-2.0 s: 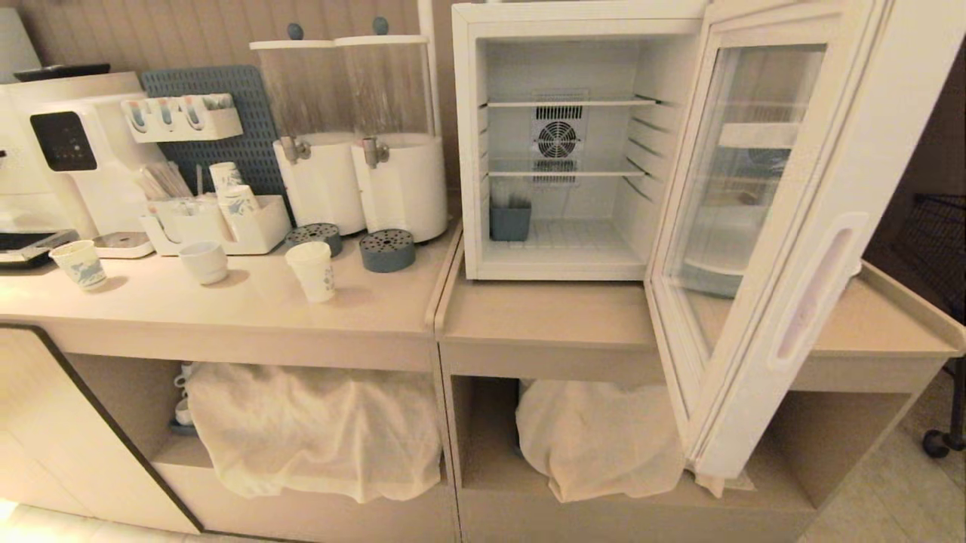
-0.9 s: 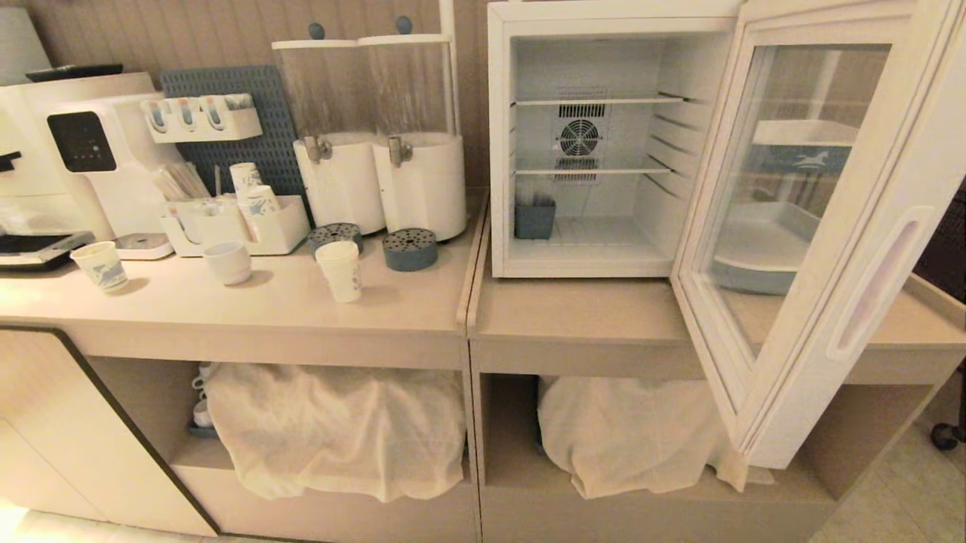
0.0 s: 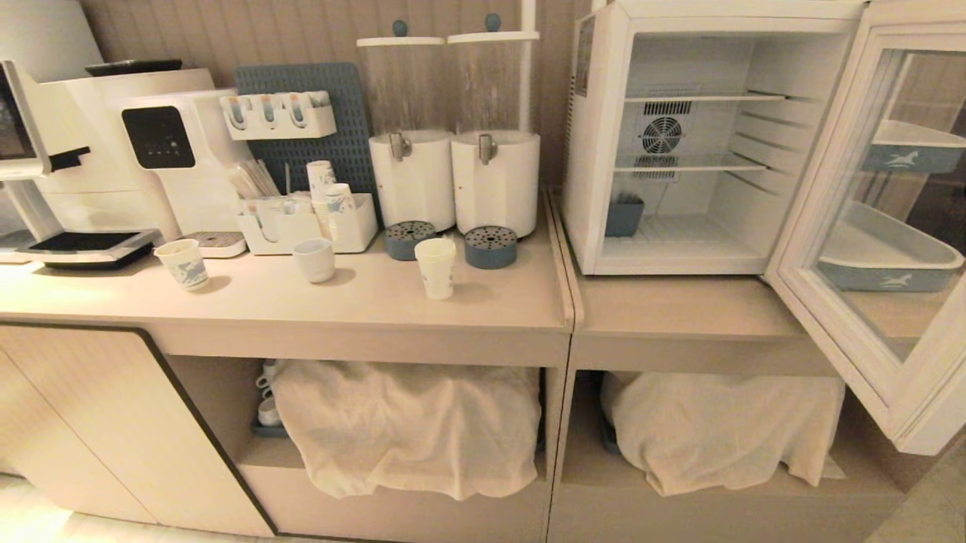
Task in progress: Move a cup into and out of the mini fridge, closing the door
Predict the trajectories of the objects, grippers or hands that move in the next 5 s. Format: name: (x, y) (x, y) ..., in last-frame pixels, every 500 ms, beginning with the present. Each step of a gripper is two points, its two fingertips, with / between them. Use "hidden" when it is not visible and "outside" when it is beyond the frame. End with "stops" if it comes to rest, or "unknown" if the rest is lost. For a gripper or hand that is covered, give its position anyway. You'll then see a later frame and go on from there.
tall white paper cup: (436, 268) (489, 267) (541, 266) (593, 264) (630, 263) (651, 263) (651, 265) (674, 290) (699, 316) stops

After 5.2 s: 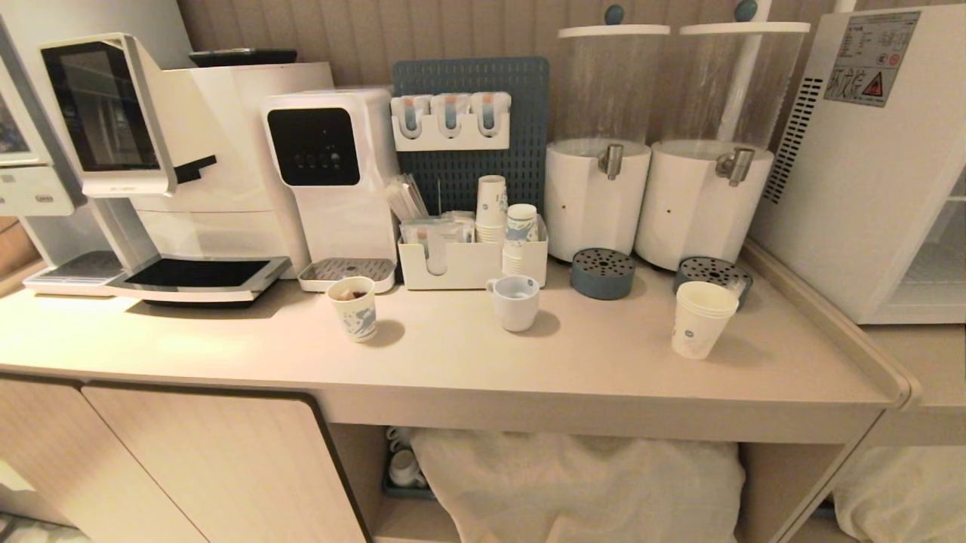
robot's right gripper: outside outside outside outside outside (854, 330)/(856, 330) (787, 355)/(788, 355) (793, 382)/(795, 382) (775, 401)/(800, 394) (733, 406)/(775, 388) (721, 390)/(772, 370)

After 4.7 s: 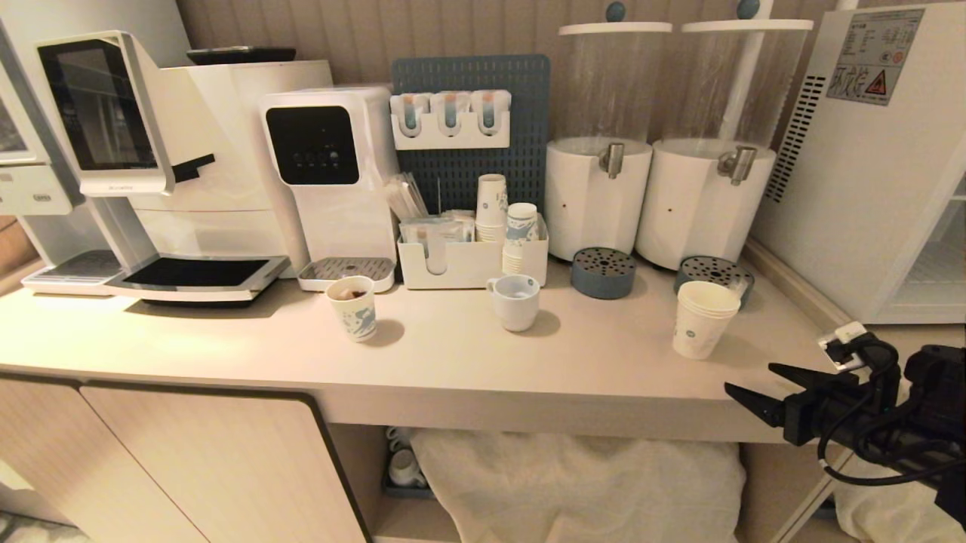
tall white paper cup: (702, 320) (702, 320) (702, 320) (702, 320) (702, 320) (702, 320) (706, 319) (711, 323) (742, 321) (862, 307) hidden
robot's right gripper: (727, 399)/(774, 379) (711, 388)/(764, 368) (691, 370)/(744, 349) (688, 357)/(742, 336) (682, 348)/(735, 328) (676, 343)/(727, 324) (673, 339)/(714, 323) (682, 341)/(708, 331) (702, 347)/(730, 338) (796, 313)/(833, 301) outside

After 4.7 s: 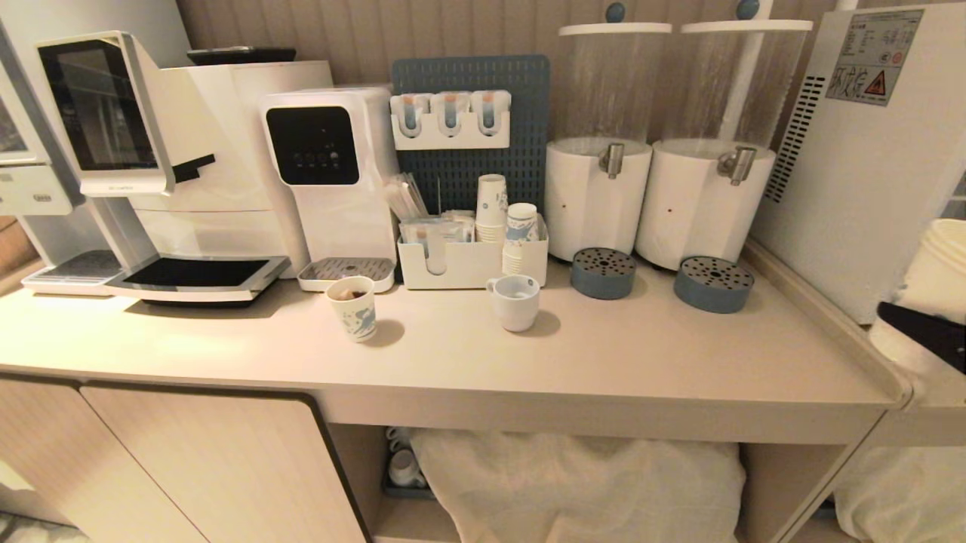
robot's right gripper: (877, 323)/(923, 311) outside outside outside outside outside outside stops

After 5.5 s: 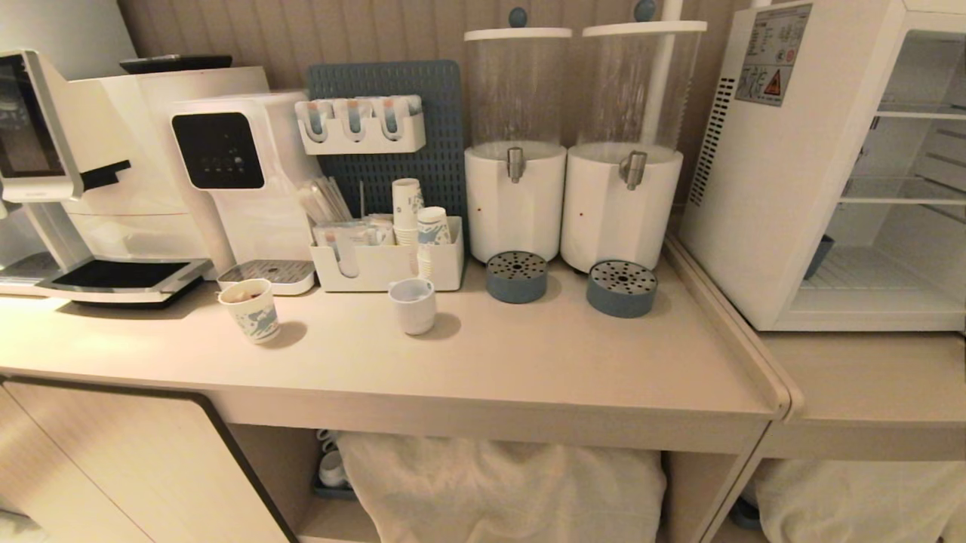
tall white paper cup: hidden hidden hidden hidden hidden hidden hidden hidden (884, 231) (861, 247) (845, 254)
robot's right gripper: outside outside outside outside outside outside outside (870, 242)/(920, 251) (848, 246)/(891, 253) (825, 260)/(863, 265) (806, 276)/(840, 281)

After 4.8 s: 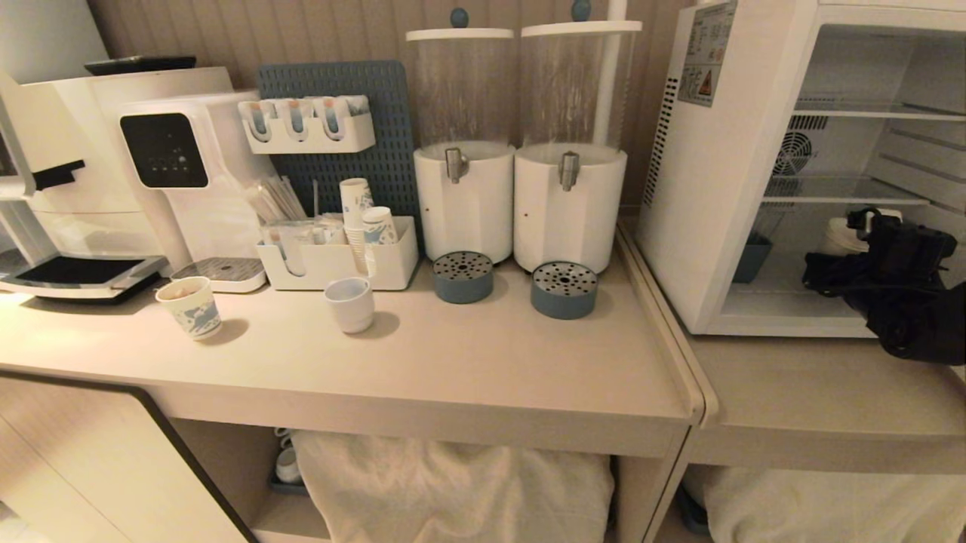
robot's right gripper: (811, 271)/(847, 276) (800, 284)/(834, 288) (797, 292)/(831, 296) (796, 296)/(830, 301) (785, 302)/(838, 308) (785, 303)/(849, 311) (818, 270)/(894, 278) (874, 245)/(957, 251) (964, 285)/outside outside outside

